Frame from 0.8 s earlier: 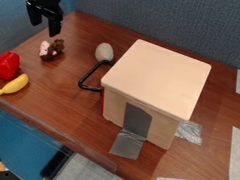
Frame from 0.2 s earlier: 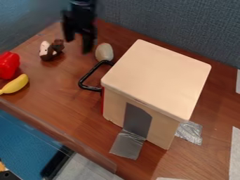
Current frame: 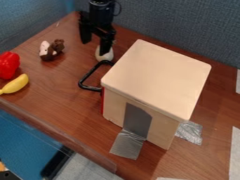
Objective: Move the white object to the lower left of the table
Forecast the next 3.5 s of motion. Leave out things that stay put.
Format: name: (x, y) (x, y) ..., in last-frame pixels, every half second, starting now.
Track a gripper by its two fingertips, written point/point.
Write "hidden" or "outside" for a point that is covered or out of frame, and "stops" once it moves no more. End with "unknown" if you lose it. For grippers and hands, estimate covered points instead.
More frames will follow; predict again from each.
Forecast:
off-white egg-shaped object: (104, 53) (104, 53) (104, 53) (100, 52) (97, 50) (76, 43) (56, 69) (37, 94)
black robot gripper: (86, 43)/(104, 54) (96, 39)/(114, 50) (93, 44)/(111, 56) (91, 53)/(108, 63) (88, 51)/(105, 62) (67, 45)/(85, 56) (49, 70)/(65, 82) (31, 94)/(45, 108)

